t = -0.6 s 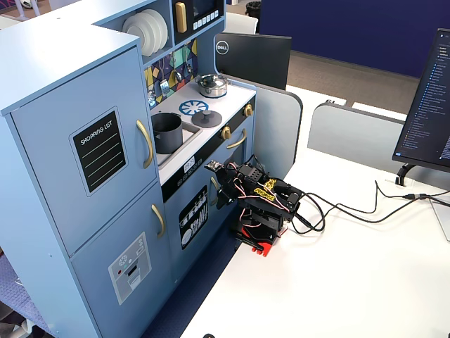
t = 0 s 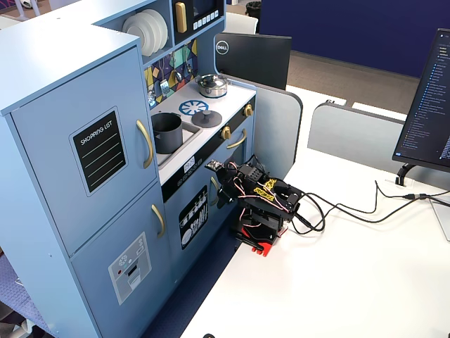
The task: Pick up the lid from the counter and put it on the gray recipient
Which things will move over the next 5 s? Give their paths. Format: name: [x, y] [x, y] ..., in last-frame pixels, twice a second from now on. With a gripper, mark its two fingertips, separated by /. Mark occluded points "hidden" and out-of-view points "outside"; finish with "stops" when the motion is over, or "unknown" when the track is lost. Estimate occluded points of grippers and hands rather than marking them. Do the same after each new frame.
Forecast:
gray pot lid: [207, 118] [207, 118] [207, 118] [206, 119] [206, 119] [205, 117] [199, 105] [182, 94] [169, 110] [164, 119] [165, 120]
black robot gripper: [217, 207]/[219, 208] [214, 159]/[222, 158] [211, 120]/[223, 118] [206, 118]/[218, 116] [202, 116]/[213, 114] [198, 112]/[208, 110] [195, 101]/[202, 99] [177, 91]/[184, 87] [164, 107]/[170, 102] [158, 118]/[163, 112] [156, 119]/[162, 113]

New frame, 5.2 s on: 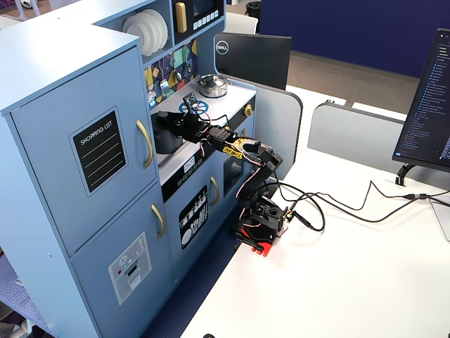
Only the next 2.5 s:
black robot gripper: [155, 120]/[162, 113] [153, 125]/[164, 115] [192, 144]/[198, 141] [209, 189]/[212, 188] [215, 207]/[217, 208] [214, 208]/[217, 208]

